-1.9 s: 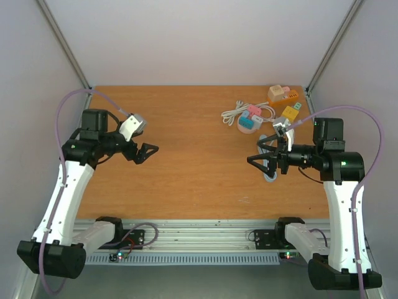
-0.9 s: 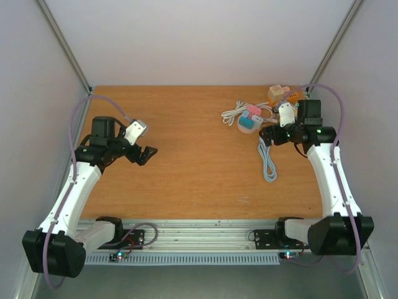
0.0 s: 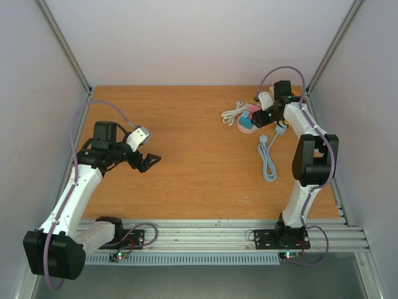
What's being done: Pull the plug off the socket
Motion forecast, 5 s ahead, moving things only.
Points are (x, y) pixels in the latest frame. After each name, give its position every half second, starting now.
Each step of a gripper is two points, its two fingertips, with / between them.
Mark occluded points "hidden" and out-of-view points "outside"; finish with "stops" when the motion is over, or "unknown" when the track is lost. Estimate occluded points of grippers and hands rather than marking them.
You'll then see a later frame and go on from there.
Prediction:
round pink socket with blue plugs: (248, 123) (248, 123) (248, 123) (244, 127) (222, 147) (209, 162) (205, 172) (204, 175) (202, 161) (201, 157) (200, 156)
white cube plug: hidden hidden (257, 121) (253, 124) (230, 143) (217, 158) (214, 167) (213, 170) (211, 159) (210, 156) (210, 156)
pink plug: (254, 111) (254, 111) (254, 111) (250, 114) (227, 132) (212, 146) (207, 156) (206, 159) (205, 147) (205, 142) (204, 143)
robot's left gripper: (149, 141)/(161, 158) (149, 141)/(162, 159) (149, 142)/(162, 160) (150, 142)/(162, 160) (151, 143)/(163, 161) (153, 142)/(165, 157) (161, 146)/(170, 160) (176, 147)/(185, 161) (187, 146)/(194, 152) (191, 151)/(196, 152) (193, 151)/(197, 150)
robot's right gripper: (253, 124)/(261, 115) (253, 124)/(260, 114) (256, 123)/(264, 114) (253, 126)/(257, 120) (236, 141)/(238, 136) (219, 171)/(219, 164) (216, 176)/(215, 169) (215, 178)/(215, 171) (213, 166)/(213, 159) (212, 163)/(212, 155) (211, 163)/(212, 156)

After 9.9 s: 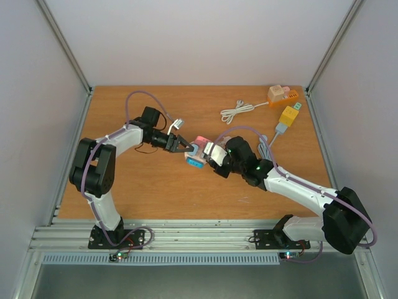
round pink socket with blue plugs: (197, 155) (197, 154) (198, 153) (197, 154) (197, 153) (195, 154) (188, 150) (178, 141) (165, 138) (166, 140) (167, 140)
white cube plug: (207, 156) (207, 155) (208, 156) (208, 156) (208, 156) hidden hidden (211, 144) (210, 157) (208, 155) (207, 151)
pink plug: (202, 141) (203, 140) (203, 140) (203, 140) (203, 140) (201, 140) (194, 137) (183, 128) (170, 125) stops
robot's left gripper: (191, 149)/(194, 149) (192, 146)/(194, 147) (191, 147)/(194, 147) (191, 149)/(193, 149) (191, 147)/(193, 148) (189, 148)/(193, 149) (181, 143)/(185, 144) (169, 132)/(174, 135) (156, 131)/(162, 134) stops
robot's right gripper: (208, 161)/(209, 154) (209, 159)/(210, 151) (209, 159)/(210, 152) (208, 161)/(209, 154) (209, 159)/(210, 152) (209, 151)/(211, 144) (214, 146)/(216, 139) (213, 150)/(214, 143) (211, 162)/(213, 157) (208, 158)/(211, 155) (206, 154)/(210, 151)

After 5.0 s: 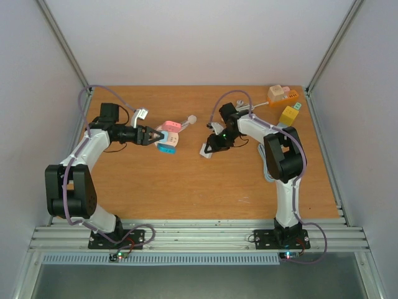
round pink socket with blue plugs: (167, 140) (168, 140) (176, 146) (185, 154) (185, 156) (185, 158) (185, 156) stops
pink plug: (172, 126) (173, 127) (181, 134) (192, 142) (192, 145) (192, 146) (192, 146) hidden hidden hidden hidden
robot's left gripper: (158, 133)/(163, 135) (159, 133)/(164, 135) (171, 140)/(175, 144) (178, 144)/(180, 147) (179, 147)/(181, 152) (179, 148)/(181, 153) (179, 148)/(181, 153) (179, 146)/(182, 151) stops
robot's right gripper: (206, 154)/(211, 151) (210, 150)/(221, 141) (211, 141)/(219, 119) (198, 153)/(200, 134) (194, 154)/(195, 140) (194, 154)/(195, 144) (193, 152)/(193, 148) (193, 150)/(193, 146) (193, 149)/(194, 145) stops

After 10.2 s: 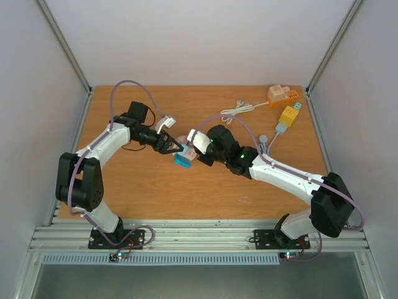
round pink socket with blue plugs: (185, 152) (186, 152) (186, 151) (186, 151) (186, 150) (186, 149) (182, 149) (177, 148) (167, 142) (162, 138) (160, 137)
robot's left gripper: (178, 142)/(183, 148) (178, 142)/(182, 148) (179, 142)/(183, 148) (177, 140)/(181, 146) (179, 141)/(184, 147) (178, 140)/(182, 146) (178, 140)/(183, 146) (171, 142)/(179, 148) (160, 136)/(168, 139) (155, 133)/(164, 136) (152, 133)/(161, 135)
robot's right gripper: (195, 147)/(196, 143) (195, 146)/(196, 142) (195, 146)/(196, 142) (194, 144)/(195, 140) (196, 145)/(196, 141) (195, 144)/(195, 140) (196, 145)/(196, 140) (200, 136)/(201, 132) (201, 136)/(202, 132) (200, 140)/(201, 136) (196, 149)/(197, 146)

